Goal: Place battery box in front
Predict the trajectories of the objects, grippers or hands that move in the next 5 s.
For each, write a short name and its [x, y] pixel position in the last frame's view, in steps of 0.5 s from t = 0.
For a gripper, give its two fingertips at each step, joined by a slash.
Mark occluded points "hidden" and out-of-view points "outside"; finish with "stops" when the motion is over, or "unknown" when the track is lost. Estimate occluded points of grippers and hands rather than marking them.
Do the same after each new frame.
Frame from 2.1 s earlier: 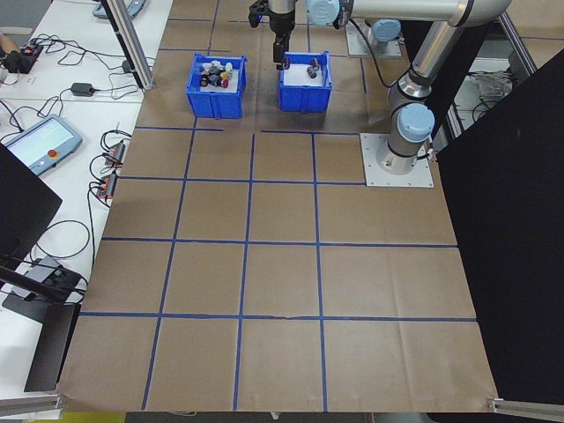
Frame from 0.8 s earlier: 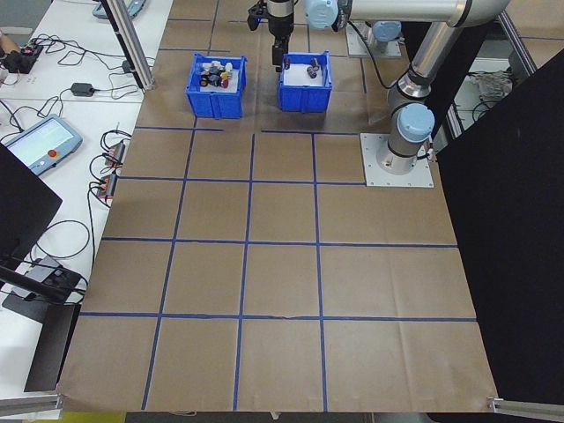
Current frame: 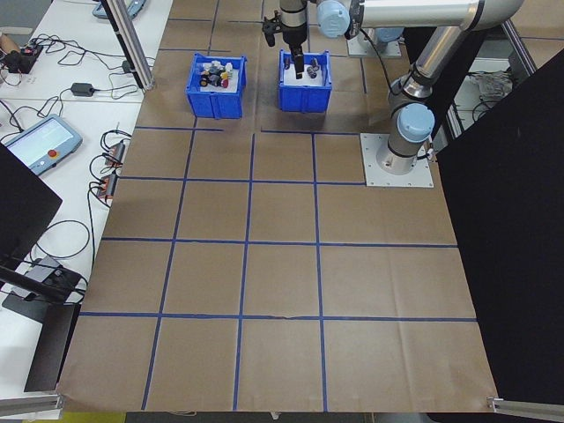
blue bin with colored buttons: [216, 85] [216, 85] [216, 85] [216, 85] [216, 85] [216, 85] [216, 85] [213, 72] [207, 50] [206, 25] [221, 8]
blue bin with batteries: [305, 82] [305, 82] [305, 82] [305, 82] [305, 82] [305, 82] [305, 82] [302, 82] [296, 83] [280, 89] [251, 89]
left gripper: outside [229, 11]/[248, 20] [229, 39]/[253, 44] [229, 57]/[255, 60] [229, 69]/[255, 71] [228, 74]/[252, 76] [227, 78]/[248, 81] [225, 65]/[243, 67] [224, 40]/[237, 42] [225, 14]/[236, 15] outside
right gripper: [300, 78]/[298, 70] [326, 82]/[308, 71] [339, 73]/[314, 69] [342, 68]/[316, 67] [342, 65]/[316, 66] [339, 70]/[317, 70] [336, 75]/[317, 74] [330, 75]/[316, 73] [323, 72]/[313, 70] [309, 75]/[301, 73] [281, 76]/[273, 74]

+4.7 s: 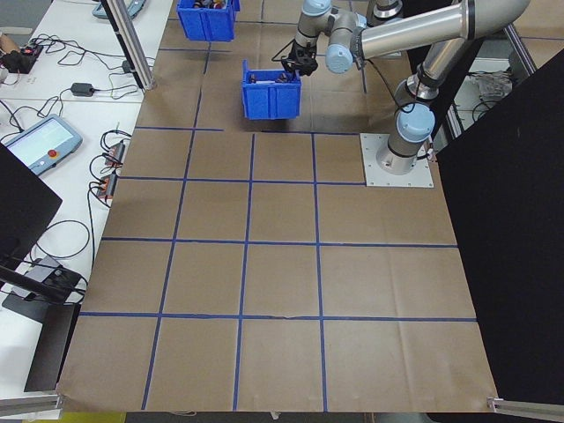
blue bin with colored buttons: [207, 14] [232, 4] [246, 3] [256, 5] [264, 7] [273, 8] [282, 21] [290, 39] [297, 54] [299, 61] [301, 68]
blue bin with batteries: [271, 93] [236, 87] [219, 74] [219, 73] [222, 76] [226, 78] stops
left gripper: [227, 2]/[236, 4] outside outside outside outside outside outside outside [315, 41]/[324, 42] [315, 48]/[326, 50] [315, 55]/[329, 58]
right gripper: [301, 78]/[293, 76] [266, 74]/[259, 73] [249, 66]/[242, 64] [247, 64]/[239, 62] [247, 64]/[240, 62] [248, 64]/[240, 62] [252, 67]/[246, 62] [256, 70]/[252, 64] [259, 73]/[257, 64] [254, 72]/[253, 63] [250, 72]/[250, 62]

